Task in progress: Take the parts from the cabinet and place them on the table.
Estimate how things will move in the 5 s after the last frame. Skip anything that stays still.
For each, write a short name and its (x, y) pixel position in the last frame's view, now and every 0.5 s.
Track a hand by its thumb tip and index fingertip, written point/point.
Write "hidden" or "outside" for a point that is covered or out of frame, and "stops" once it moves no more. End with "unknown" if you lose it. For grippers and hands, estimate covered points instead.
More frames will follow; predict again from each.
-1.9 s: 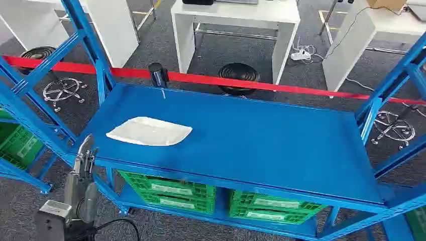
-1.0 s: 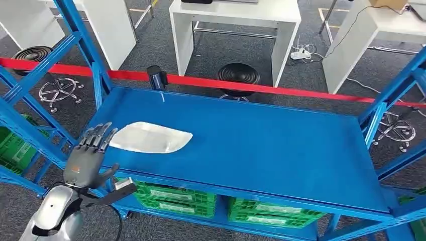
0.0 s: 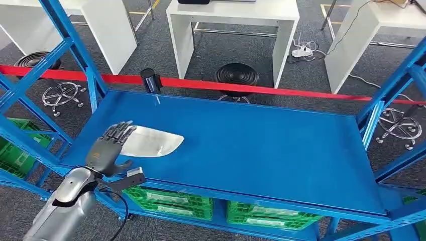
white curved mirror cover: (140, 141) (140, 141) (140, 141) (140, 141) (140, 141) (138, 136) (154, 122) (156, 130) (170, 141) (183, 145) (188, 147)
left robot hand: (132, 162)/(136, 127) (134, 164)/(139, 130) (133, 163)/(139, 135) (131, 159)/(137, 142) (129, 156)/(135, 148) (128, 152)/(131, 145) (141, 152)/(137, 139) (152, 177)/(144, 160) (166, 193)/(157, 175) (175, 198)/(167, 179) (179, 199)/(171, 181)

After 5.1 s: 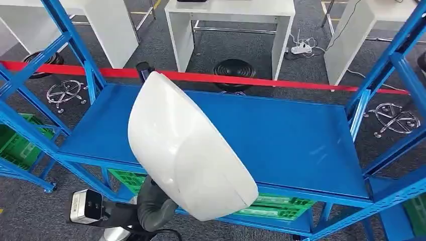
white curved mirror cover: (188, 147) (196, 153) (201, 153) (207, 156) (212, 160) (217, 162) (227, 164) (236, 168) (237, 168) (230, 164) (230, 161)
left robot hand: (180, 200)/(172, 181) (187, 203)/(180, 184) (189, 200)/(184, 182) (191, 200)/(187, 182) (193, 201)/(190, 183) (196, 200)/(192, 182) (199, 200)/(196, 180) (200, 198)/(200, 177) (198, 196)/(199, 173) (194, 194)/(194, 171) (195, 192)/(195, 170)

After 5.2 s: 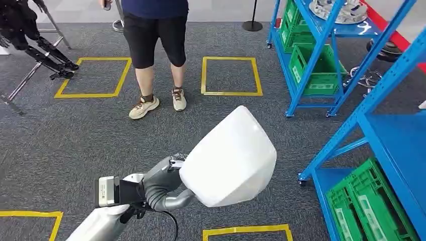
white curved mirror cover: (230, 160) (234, 162) (235, 165) (244, 171) (251, 176) (256, 179) (262, 182) (266, 184) (274, 188) (273, 191) (277, 193)
left robot hand: (195, 191)/(196, 169) (200, 194)/(200, 171) (198, 197)/(200, 174) (203, 199)/(206, 176) (205, 199)/(210, 177) (208, 200)/(214, 179) (211, 202)/(219, 180) (213, 204)/(222, 182) (217, 206)/(226, 184) (216, 209)/(226, 187) (218, 210)/(228, 187)

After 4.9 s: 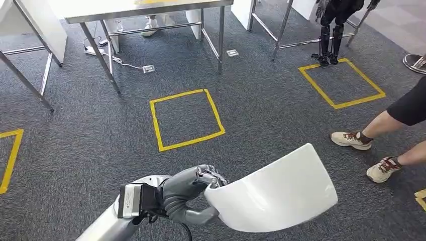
white curved mirror cover: (276, 192) (278, 194) (279, 198) (279, 199) (279, 199) (279, 199) (278, 191) (276, 189) (276, 188) (282, 190) (286, 190)

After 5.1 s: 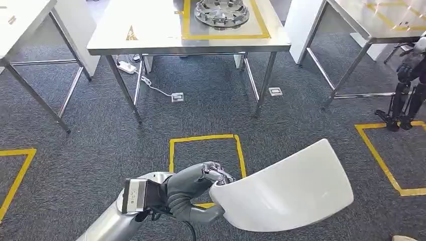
white curved mirror cover: (287, 190) (280, 193) (275, 196) (270, 199) (270, 201) (272, 201) (270, 199) stops
left robot hand: (224, 208)/(235, 184) (219, 211)/(230, 187) (216, 213)/(225, 189) (212, 216)/(222, 192) stops

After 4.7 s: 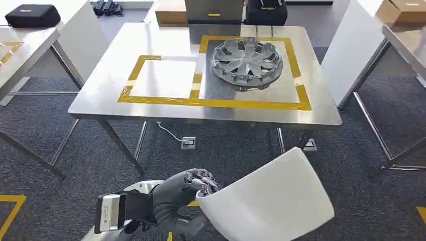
white curved mirror cover: (270, 199) (272, 196) (269, 188) (271, 189) (274, 190) (278, 190) (281, 191) (284, 194) (274, 182) (239, 148) (191, 123)
left robot hand: (208, 218)/(220, 192) (212, 216)/(222, 190) (211, 209)/(220, 186) (211, 208)/(221, 186) (212, 208)/(222, 187) (214, 208)/(222, 187) (216, 207)/(223, 188) (219, 208)/(226, 190) (219, 193)/(224, 180) (203, 161)/(207, 151) (176, 137)/(179, 128)

